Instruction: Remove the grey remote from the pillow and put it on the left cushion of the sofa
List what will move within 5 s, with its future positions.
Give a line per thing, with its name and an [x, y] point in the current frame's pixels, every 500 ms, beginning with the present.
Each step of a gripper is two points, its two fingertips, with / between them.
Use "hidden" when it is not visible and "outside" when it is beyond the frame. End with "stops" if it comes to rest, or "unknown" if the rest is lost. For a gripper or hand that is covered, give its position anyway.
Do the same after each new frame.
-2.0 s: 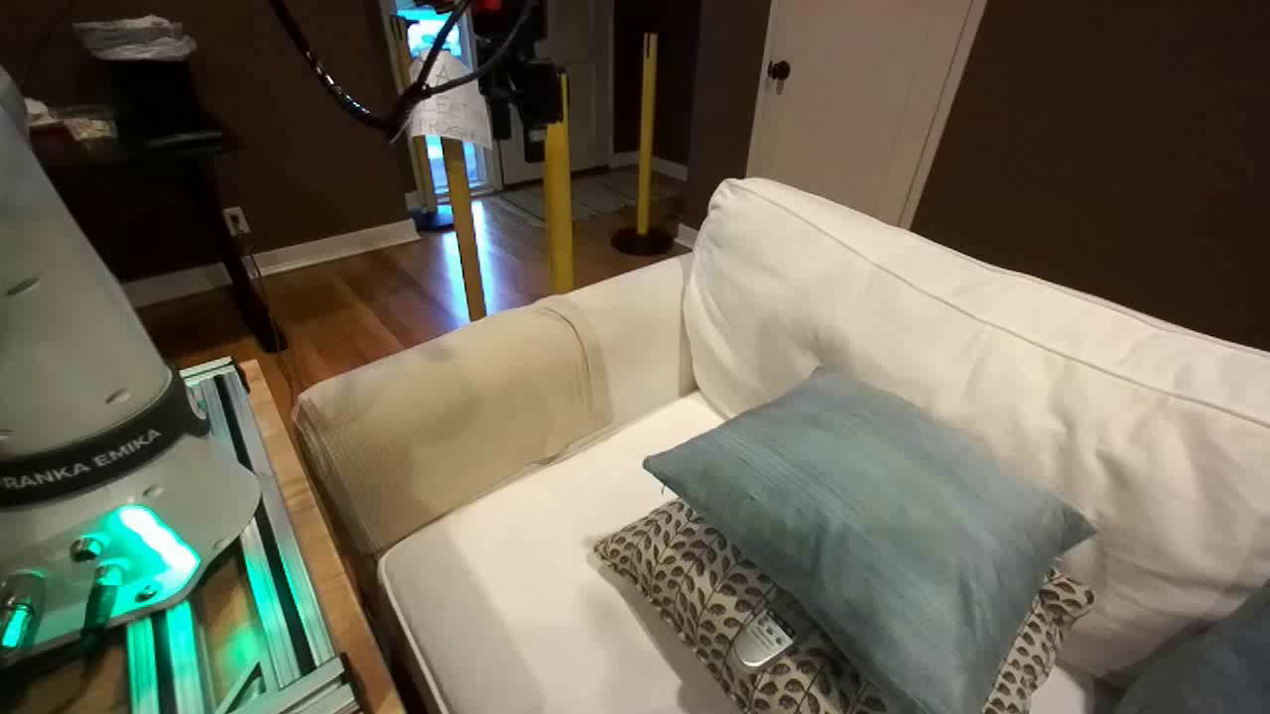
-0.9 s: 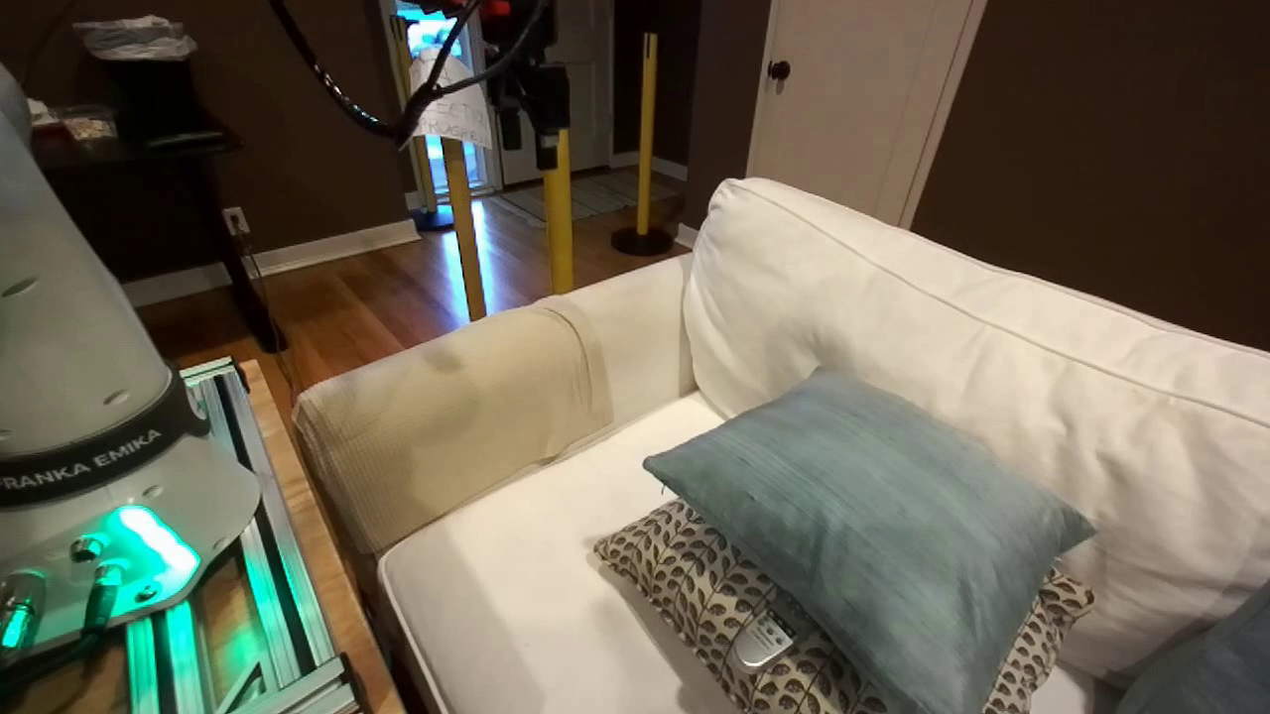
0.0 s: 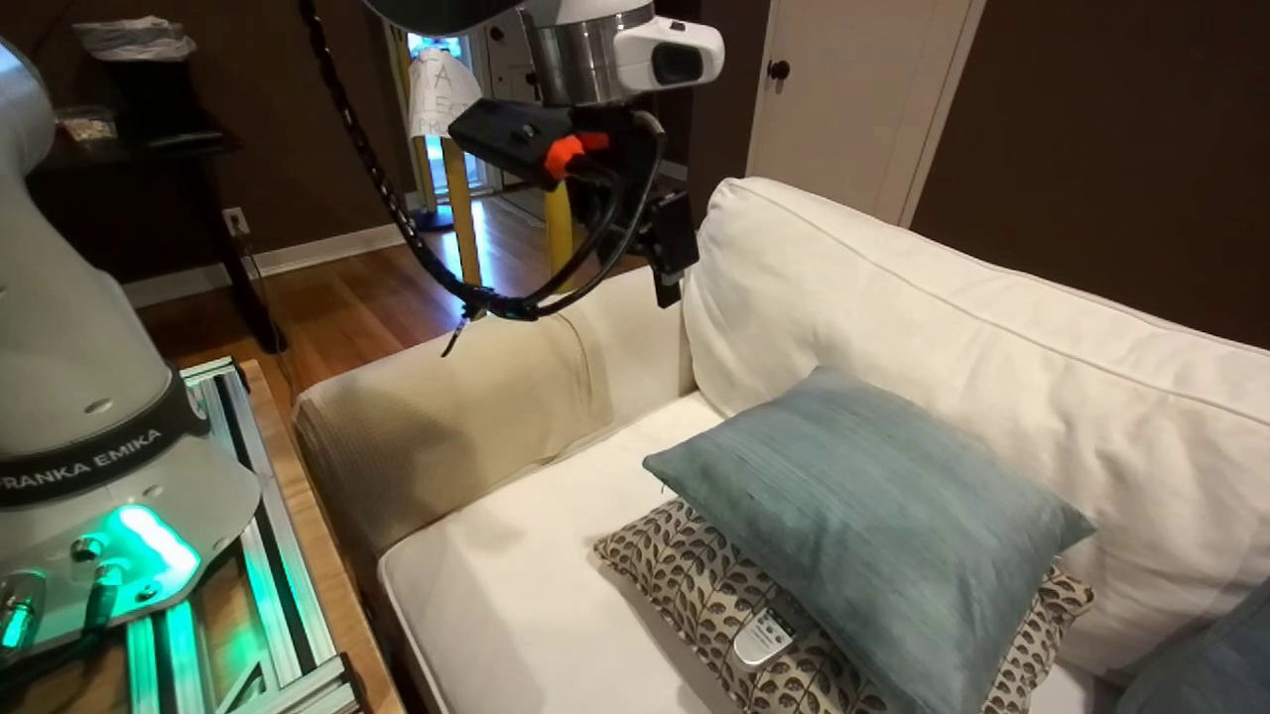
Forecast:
gripper: [669, 301]/[613, 270] [671, 295]/[614, 266] [644, 411]/[589, 358] [663, 537]/[603, 468] [692, 616]/[631, 538] [711, 613]/[641, 544] [756, 655]/[686, 588] [771, 680]/[705, 610] [783, 681]/[718, 613] [796, 675]/[733, 609] [805, 667]/[745, 605]

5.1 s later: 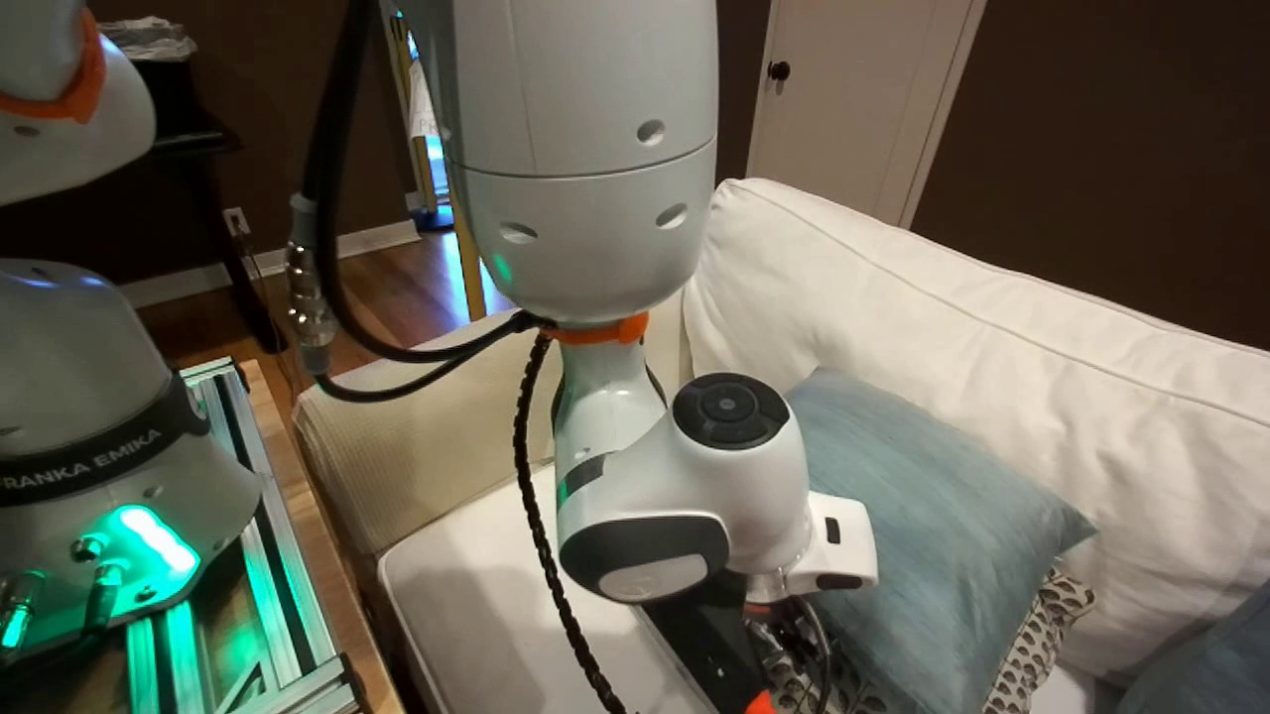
grey remote: hidden hidden hidden hidden [718, 631] [716, 652] [713, 676] [710, 698] hidden hidden hidden
gripper: [802, 662]/[751, 609] [793, 651]/[761, 617] [782, 647]/[750, 613] [745, 650]/[715, 615] [698, 661]/[671, 623] [672, 677]/[647, 635] [663, 707]/[647, 657] outside/[664, 680] outside outside outside

